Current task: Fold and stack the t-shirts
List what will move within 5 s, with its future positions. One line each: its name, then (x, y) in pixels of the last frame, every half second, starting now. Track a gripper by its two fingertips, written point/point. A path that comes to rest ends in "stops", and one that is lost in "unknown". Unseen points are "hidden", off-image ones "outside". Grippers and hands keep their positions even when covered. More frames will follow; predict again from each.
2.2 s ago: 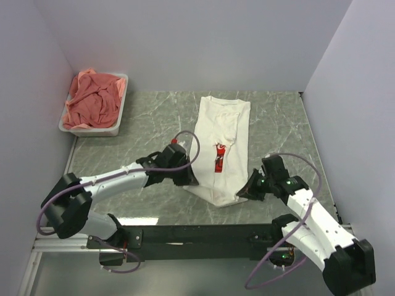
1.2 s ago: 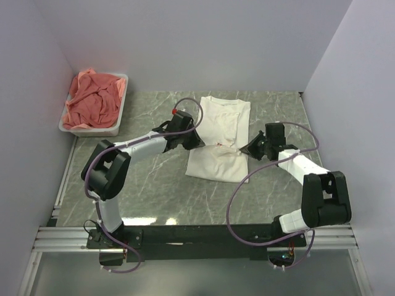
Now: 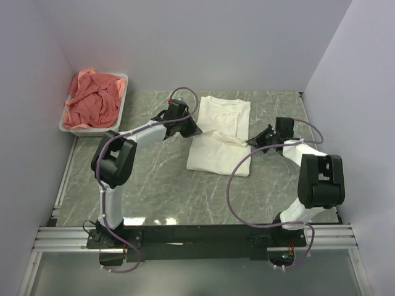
robot's left gripper: (201, 132)/(201, 132) (194, 132)/(200, 128) (197, 127)/(198, 126) (217, 164)/(217, 164) (212, 167)/(212, 167) (211, 145)/(212, 145) (206, 139)/(206, 139) (204, 139)/(205, 138) (191, 138)/(196, 135) (182, 169)/(191, 164) (185, 169)/(192, 166)
robot's right gripper: (248, 142)/(248, 142) (245, 134)/(248, 138) (239, 131)/(244, 136) (234, 160)/(239, 165) (242, 167)/(247, 172) (231, 139)/(235, 142) (224, 141)/(226, 142) (234, 138)/(235, 140) (235, 137)/(237, 139) (243, 164)/(247, 166) (247, 170)/(252, 174)

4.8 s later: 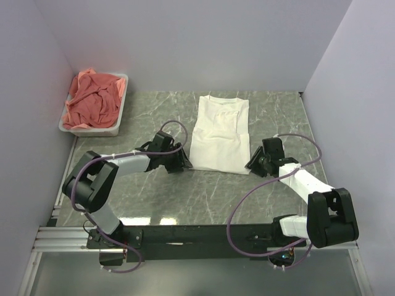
white t-shirt: (221, 136) (221, 136) (221, 136) (212, 149) (207, 161) (207, 154) (205, 143) (205, 136) (202, 133) stops
robot's left gripper: (183, 170)/(192, 166) (189, 167)/(194, 165) (192, 165)/(192, 165) (185, 184)/(185, 184) (181, 198)/(181, 198) (185, 176)/(185, 176) (185, 137)/(185, 137) (176, 121)/(176, 121) (163, 115)/(168, 109) (191, 118)/(191, 118) (178, 120)/(178, 120)
robot's right gripper: (246, 166)/(251, 170) (247, 171)/(251, 175) (247, 172)/(247, 172) (246, 179)/(246, 179) (244, 191)/(244, 191) (244, 169)/(244, 169) (234, 126)/(234, 126) (221, 107)/(221, 107) (216, 100)/(224, 105) (207, 108)/(208, 109) (206, 116)/(206, 116)

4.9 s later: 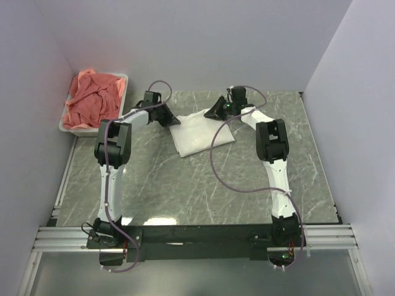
white t-shirt: (201, 132) (202, 130) (201, 130) (201, 130) (202, 130) (202, 130) (205, 135) (226, 141) (256, 148) (279, 166) (287, 174)
robot's left gripper: (180, 123)/(180, 123) (175, 118)/(175, 118) (168, 115)/(170, 113) (202, 121)/(204, 120) (208, 137)/(210, 136) (209, 136)/(210, 135) (202, 122)/(203, 122) (193, 126)/(194, 126) (192, 125)/(194, 124) (191, 123)/(193, 122) (190, 130)/(192, 130)
robot's right gripper: (205, 115)/(205, 116) (214, 109)/(214, 110) (228, 99)/(231, 104) (227, 117)/(235, 122) (221, 122)/(230, 126) (222, 127)/(225, 128) (230, 138)/(230, 138) (251, 149)/(251, 149) (281, 164)/(281, 164) (297, 192)/(297, 192) (298, 201)/(298, 201)

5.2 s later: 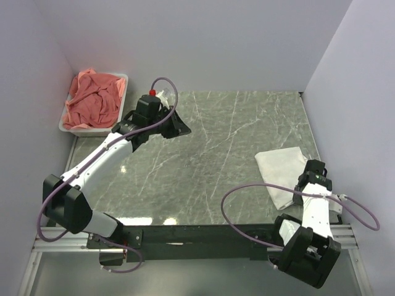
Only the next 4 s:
robot's left gripper: (189, 131)/(190, 131) (187, 135)/(189, 135) (187, 135)/(189, 134) (187, 133)/(189, 132) (188, 133)/(190, 132) (188, 132)/(190, 131) (185, 132)/(187, 131) (172, 141)/(175, 140) (170, 148)/(173, 147)
robot's right gripper: (297, 201)/(297, 201) (295, 199)/(294, 210) (288, 173)/(297, 189) (267, 160)/(279, 171) (267, 162)/(280, 173) (272, 162)/(284, 173) (273, 150)/(287, 161) (242, 159)/(258, 165) (241, 163)/(258, 168)

